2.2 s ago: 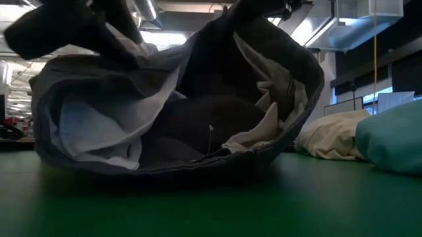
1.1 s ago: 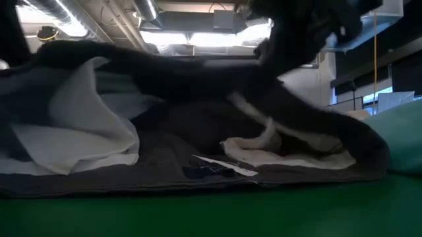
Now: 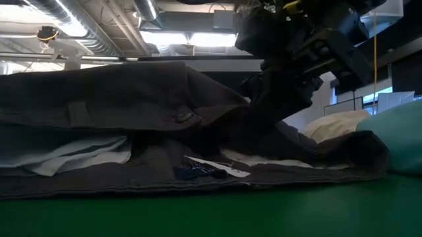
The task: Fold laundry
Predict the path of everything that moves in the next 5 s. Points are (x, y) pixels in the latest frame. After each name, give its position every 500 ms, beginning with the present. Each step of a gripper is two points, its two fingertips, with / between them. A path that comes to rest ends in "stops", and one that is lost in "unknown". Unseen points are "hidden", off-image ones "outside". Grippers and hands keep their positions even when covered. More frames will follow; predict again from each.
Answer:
dark grey cargo shorts: (178, 134) (178, 134) (178, 134) (178, 132) (177, 130) (179, 130) (181, 131) (181, 132) (180, 132) (178, 132) (166, 128)
robot's right gripper: (241, 134)/(241, 134) (238, 131)/(238, 131) (236, 130)/(236, 130) (216, 107)/(216, 107) (217, 105)/(216, 105) (250, 95)/(248, 96) (345, 37)/(301, 49) outside/(364, 119) (390, 161)/(340, 130) (374, 154)/(332, 125) (344, 133)/(339, 129)

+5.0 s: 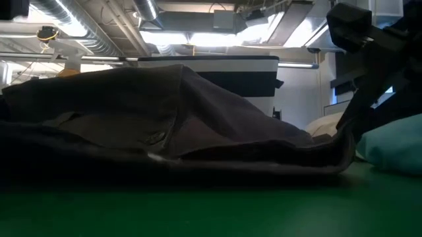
dark grey cargo shorts: (166, 128) (164, 133) (162, 133) (162, 133) (162, 133) (173, 125) (178, 76) (196, 99) (208, 116) (192, 102) (176, 89)
robot's right gripper: (344, 133)/(339, 129) (346, 134)/(342, 132) (339, 129)/(335, 126) (338, 128)/(334, 125) (336, 126)/(332, 122) (330, 96)/(326, 94) outside outside outside outside outside

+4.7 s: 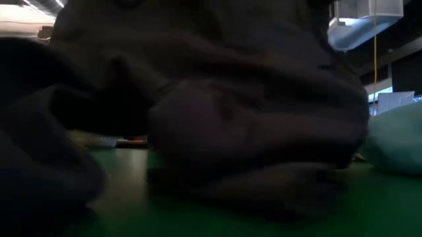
dark grey cargo shorts: (188, 95) (169, 84) (174, 75) (186, 72) (191, 71) (193, 73) (197, 75) (201, 73) (197, 72) (198, 75) (189, 77)

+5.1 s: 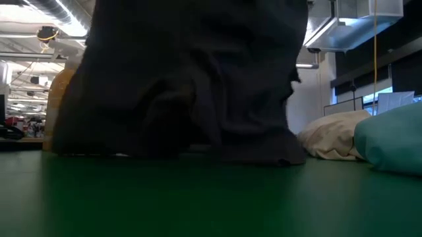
dark grey cargo shorts: (185, 78) (165, 86) (204, 115) (210, 118) (211, 118) (211, 118) (211, 118) (209, 118) (198, 111) (184, 102) (183, 103)
robot's left gripper: outside outside outside outside outside outside outside (49, 127)/(32, 136) (80, 158)/(79, 158) (103, 154)/(102, 154) (166, 61)/(163, 56)
robot's right gripper: outside outside outside outside outside outside outside outside outside (299, 31)/(298, 31) (298, 32)/(296, 32)

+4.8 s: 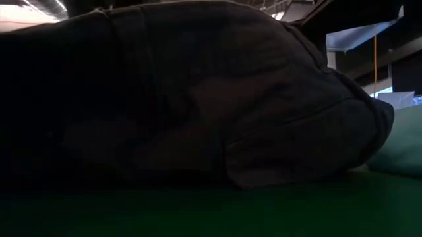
dark grey cargo shorts: (183, 103) (183, 103) (180, 102) (176, 102) (166, 101) (155, 98) (158, 96) (161, 94) (157, 90) (153, 85) (167, 83)
robot's left gripper: (118, 129)/(116, 130) outside (257, 2)/outside (264, 23)/outside (252, 44)/(273, 0) (248, 49)/(253, 41) (237, 26)/(237, 26) (232, 20)/(232, 20) outside outside outside
robot's right gripper: (296, 33)/(295, 33) (297, 31)/(296, 31) (295, 22)/(294, 22) (281, 10)/(280, 10) (249, 3)/(249, 3) outside (327, 33)/(298, 34) (351, 136)/(323, 122) (321, 144)/(306, 130) (299, 87)/(298, 86) (307, 11)/(307, 11)

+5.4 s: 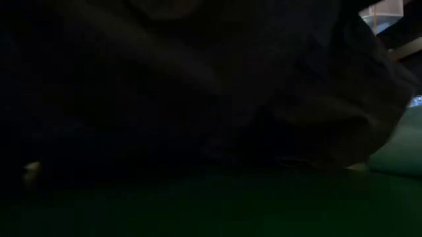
dark grey cargo shorts: (188, 84) (183, 88) (180, 89) (167, 87) (148, 85) (132, 83) (113, 87) (103, 102) (99, 118) (101, 121) (102, 121)
robot's right gripper: (329, 24)/(325, 24) (362, 82)/(344, 78) (365, 126)/(344, 119) (345, 106)/(344, 105) (292, 39)/(292, 38) (264, 14)/(264, 14) (220, 34)/(220, 34) (199, 93)/(199, 93) (185, 107)/(185, 107) (189, 109)/(189, 104) (211, 74)/(208, 69)

